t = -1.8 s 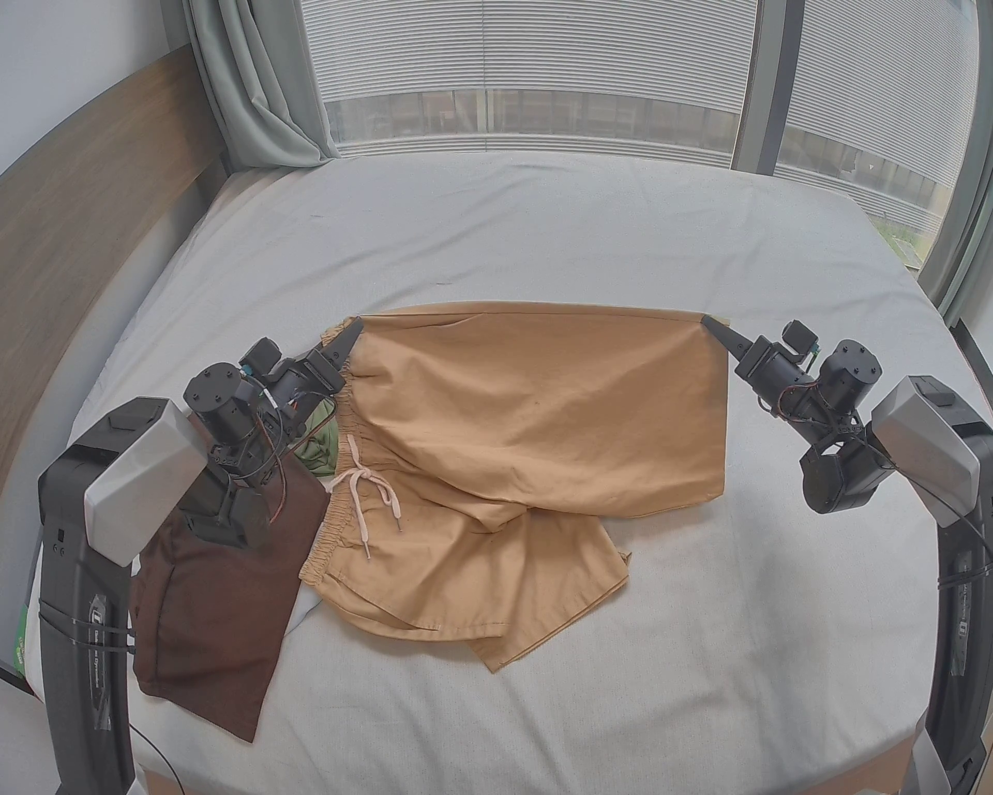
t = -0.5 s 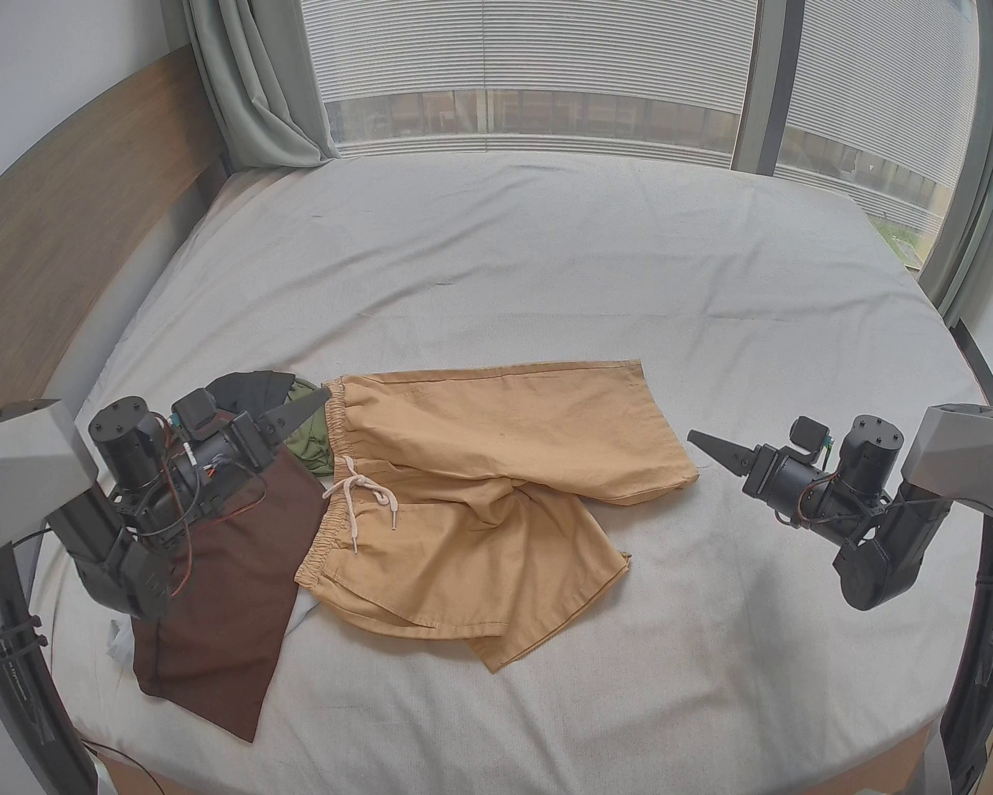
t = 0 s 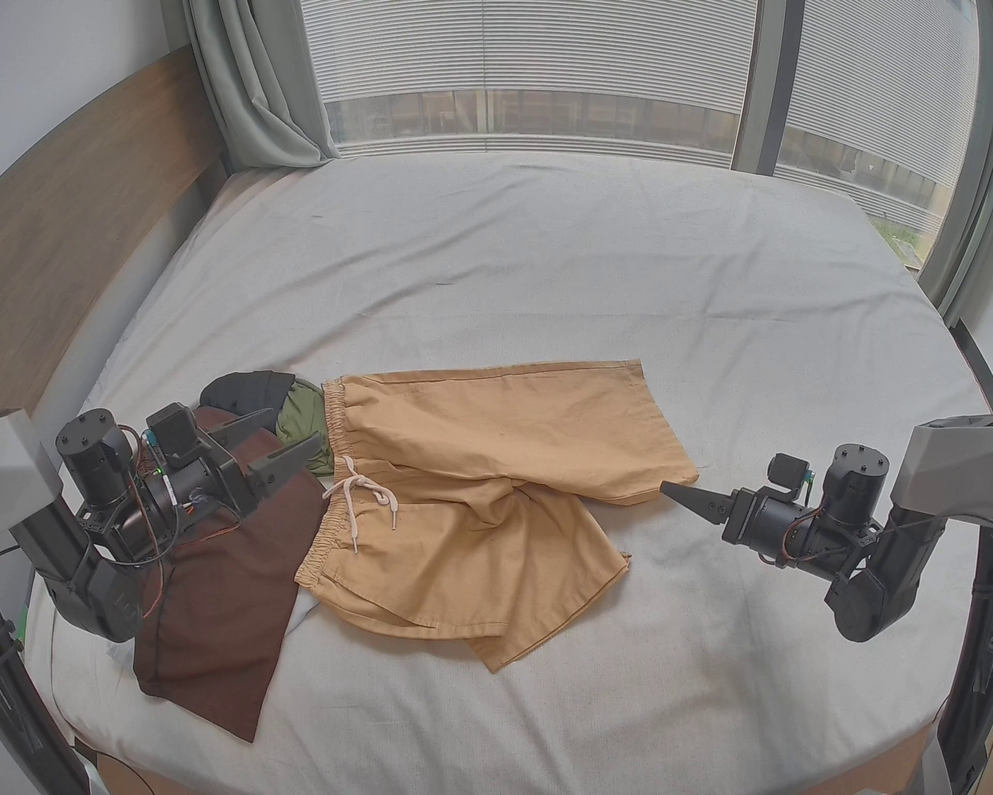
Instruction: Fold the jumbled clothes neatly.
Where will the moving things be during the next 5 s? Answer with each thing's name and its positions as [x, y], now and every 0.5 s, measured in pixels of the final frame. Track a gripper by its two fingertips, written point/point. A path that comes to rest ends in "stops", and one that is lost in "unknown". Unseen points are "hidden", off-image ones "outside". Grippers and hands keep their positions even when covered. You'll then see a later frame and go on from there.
robot's left gripper: [273, 416]/[319, 440] [279, 420]/[328, 454] [281, 421]/[329, 455] [283, 424]/[332, 457] [286, 427]/[334, 461] [287, 429]/[335, 463] [288, 430]/[337, 464] stops
robot's right gripper: [664, 483]/[694, 489] [632, 525]/[664, 529] [607, 547]/[637, 562] [593, 546]/[621, 569] [598, 522]/[618, 542] [616, 540]/[618, 541] [666, 508]/[667, 509] [678, 483]/[680, 484] [679, 476]/[681, 477] [671, 485]/[695, 493] [640, 570]/[676, 567]

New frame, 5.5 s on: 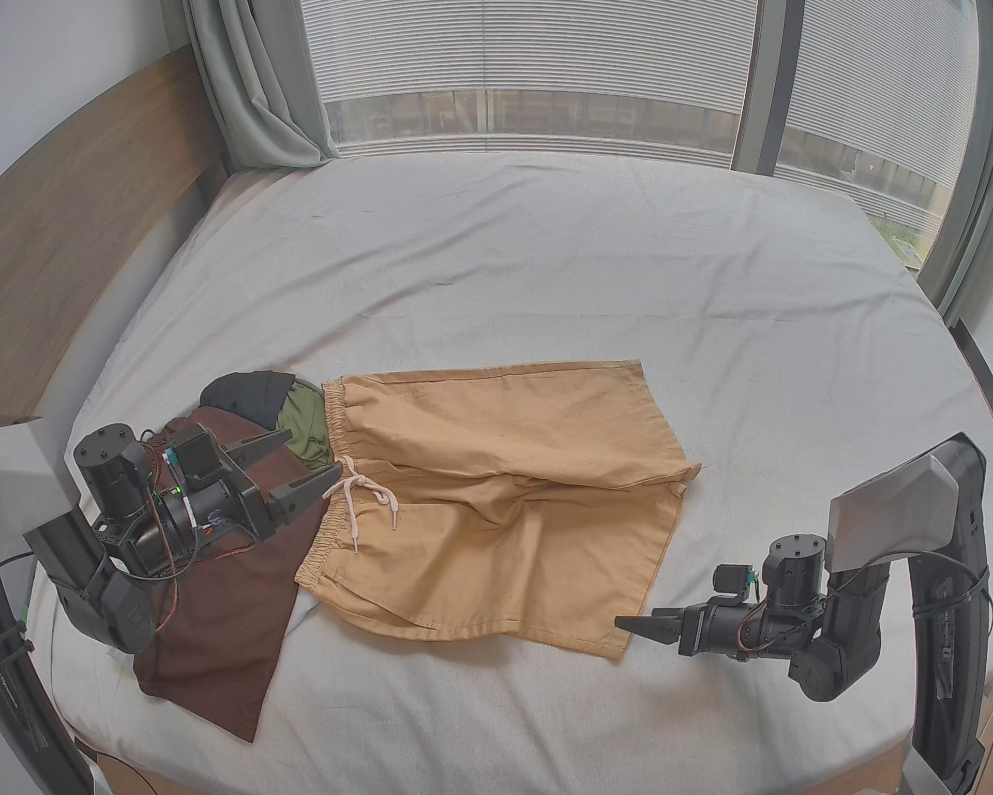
robot's left gripper: [292, 436]/[340, 469] [292, 436]/[340, 469] [293, 439]/[341, 472] [293, 440]/[342, 473] [293, 443]/[341, 476] [295, 446]/[343, 478] [294, 446]/[342, 478] [294, 446]/[342, 478] [295, 485]/[339, 514] [288, 546]/[327, 560] [290, 571]/[326, 573]
robot's right gripper: [618, 619]/[654, 611] [599, 630]/[635, 622] [617, 628]/[622, 627] [655, 619]/[657, 618] [684, 616]/[685, 616] [671, 621]/[690, 617] [657, 645]/[689, 632] [664, 641]/[666, 640] stops

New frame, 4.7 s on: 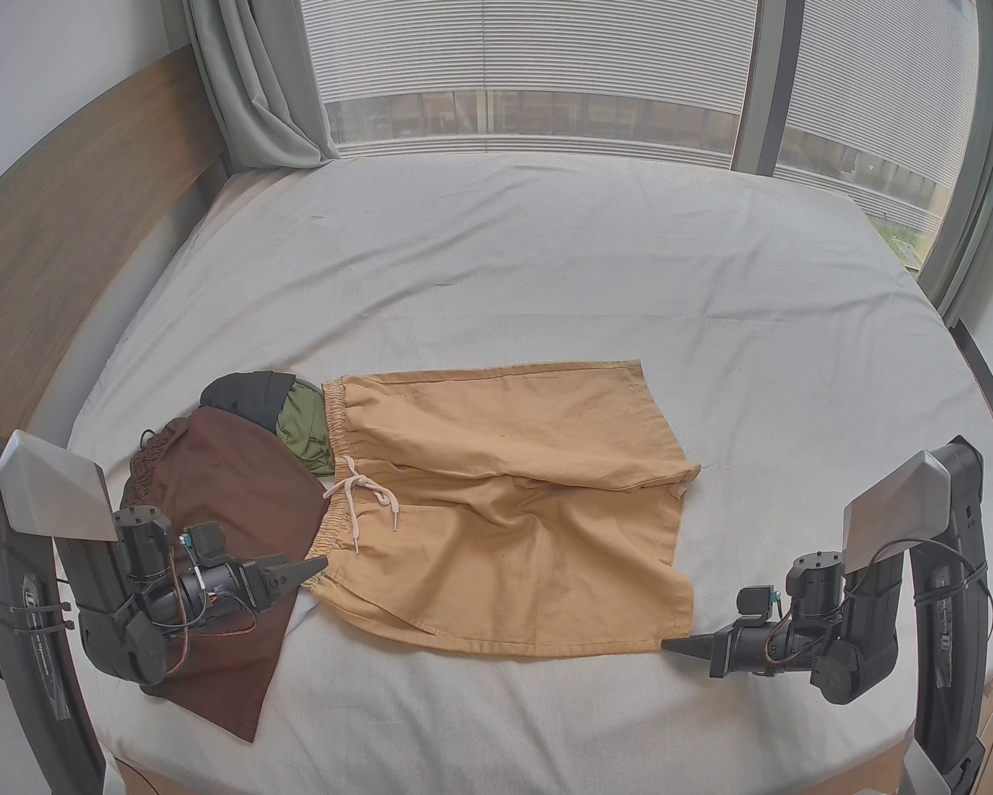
tan drawstring shorts: [504, 512] [504, 512] [505, 513] [506, 514] [508, 520] [511, 525] [512, 533] [512, 542] [512, 552] stops
robot's left gripper: [288, 557]/[325, 562] [292, 581]/[329, 582] [303, 579]/[341, 579] [320, 577]/[323, 577] [324, 605]/[327, 605] [320, 613]/[323, 613] [316, 625]/[319, 626] [314, 647]/[317, 649] [309, 670]/[312, 673] [310, 685]/[313, 688] [312, 677]/[314, 681]
robot's right gripper: [664, 641]/[666, 641] [664, 642]/[666, 641] [665, 641]/[667, 640] [667, 643]/[669, 642] [694, 637]/[696, 636] [701, 663]/[703, 662] [706, 671]/[707, 669] [706, 681]/[708, 679] [708, 705]/[710, 703] [711, 714]/[712, 711] [709, 697]/[710, 695]

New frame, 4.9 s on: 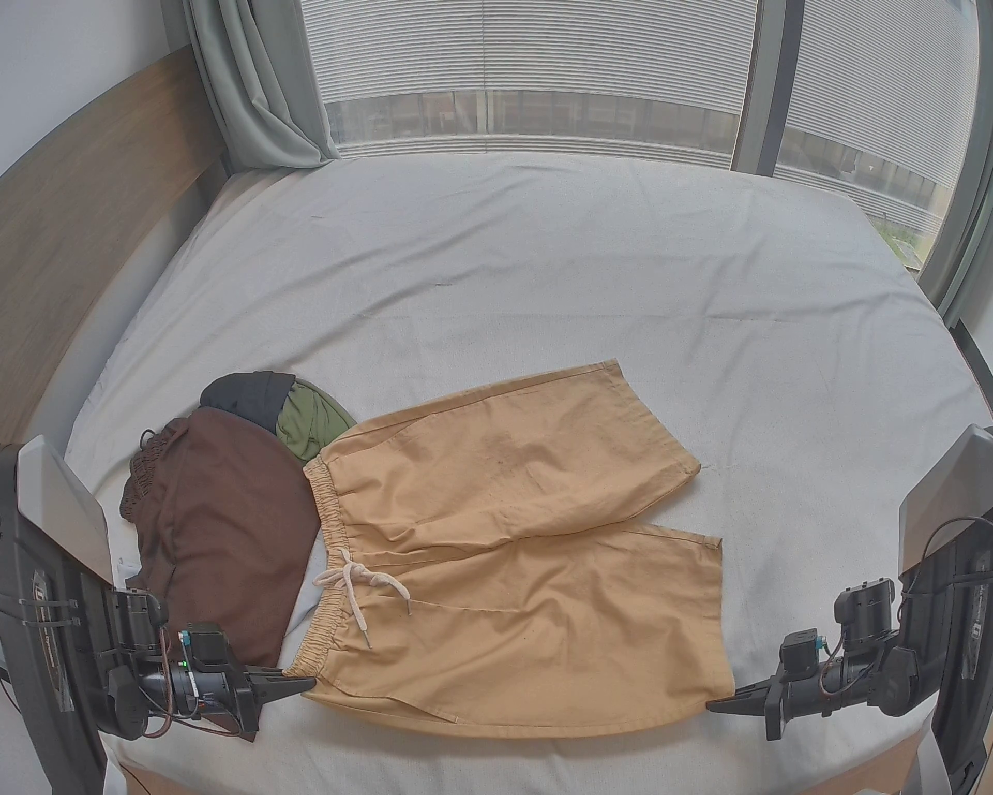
tan drawstring shorts: [512, 559] [512, 554] [512, 543] [514, 534] [515, 526] [511, 510] [506, 490] [507, 480] [511, 474] [513, 469] [511, 461]
robot's left gripper: [311, 681]/[314, 684] [318, 652]/[320, 655] [321, 602]/[323, 604] [318, 564]/[320, 567] [314, 546]/[316, 549] [304, 534]/[306, 536] [299, 515]/[301, 517] [294, 499]/[296, 500] [292, 488]/[294, 489] [292, 475]/[295, 475] [293, 457]/[296, 457]
robot's right gripper: [709, 705]/[710, 702] [709, 666]/[710, 663] [712, 639]/[713, 636] [720, 625]/[722, 622] [728, 613]/[729, 610] [740, 572]/[741, 570] [744, 517]/[745, 516] [729, 473]/[730, 472] [718, 415]/[718, 414] [694, 381]/[695, 381] [676, 352]/[677, 352]

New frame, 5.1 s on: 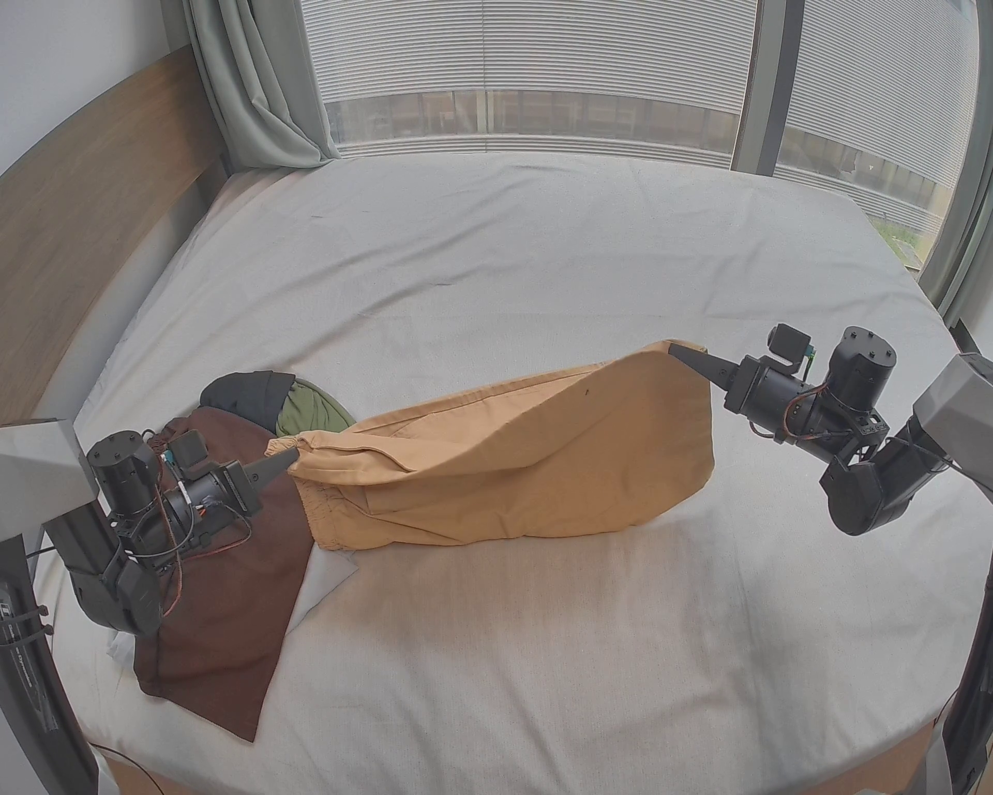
robot's left gripper: [293, 454]/[295, 454] [294, 450]/[296, 449] [306, 457]/[309, 456] [309, 466]/[312, 464] [281, 457]/[316, 433] [283, 452]/[317, 428] [291, 445]/[321, 415] [314, 464]/[346, 441] [323, 483]/[357, 463] [326, 497]/[361, 478] [322, 489]/[357, 472]
robot's right gripper: [673, 347]/[674, 347] [655, 347]/[656, 347] [652, 350]/[653, 351] [644, 358]/[646, 359] [630, 352]/[659, 364] [633, 367]/[662, 380] [635, 386]/[665, 398] [639, 424]/[667, 433] [622, 453]/[654, 462] [616, 469]/[648, 478] [613, 480]/[645, 489]

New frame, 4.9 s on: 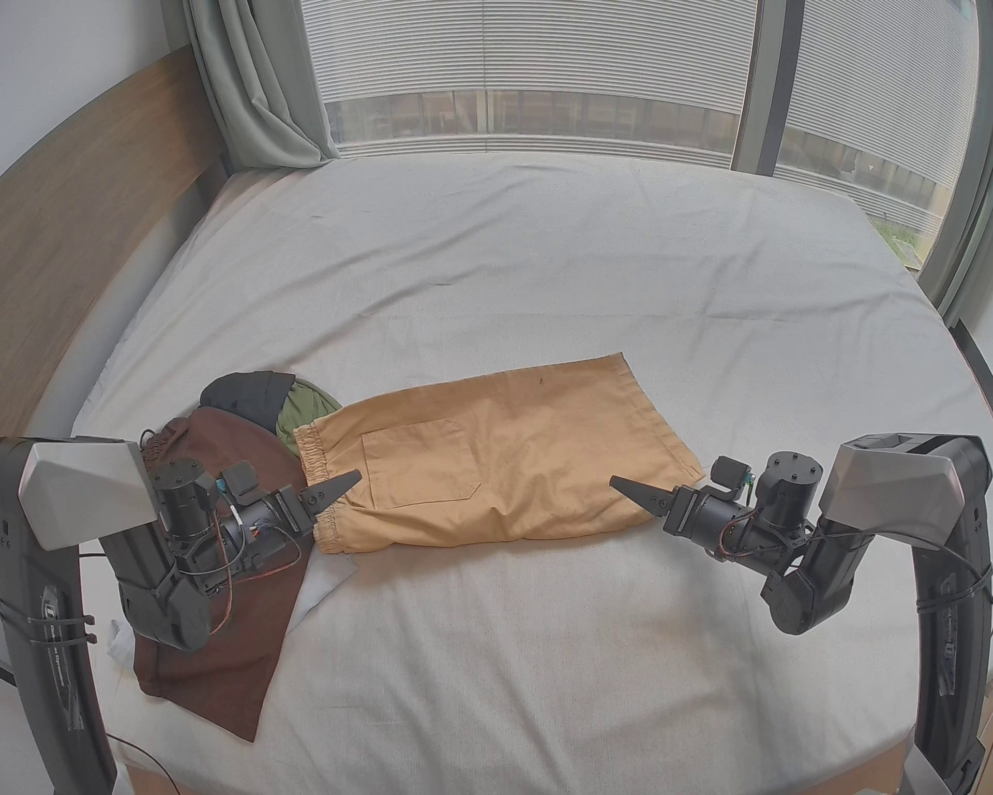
tan drawstring shorts: [500, 461] [500, 461] [500, 461] [500, 461] [500, 461] [502, 464] [506, 470] [518, 485] [535, 511] [553, 539] [563, 559]
robot's left gripper: [324, 495]/[359, 477] [319, 478]/[355, 461] [318, 477]/[353, 460] [319, 477]/[354, 459] [319, 476]/[354, 459] [319, 477]/[354, 460] [321, 485]/[357, 470] [323, 490]/[358, 484] [328, 492]/[365, 492] [333, 493]/[370, 493] [338, 500]/[375, 510]
robot's right gripper: [614, 478]/[646, 486] [609, 503]/[642, 510] [598, 524]/[633, 528] [573, 504]/[609, 514] [566, 493]/[601, 508] [585, 505]/[588, 506] [590, 517]/[592, 518] [602, 535]/[605, 536] [618, 570]/[621, 571] [644, 600]/[647, 601] [657, 629]/[660, 629]

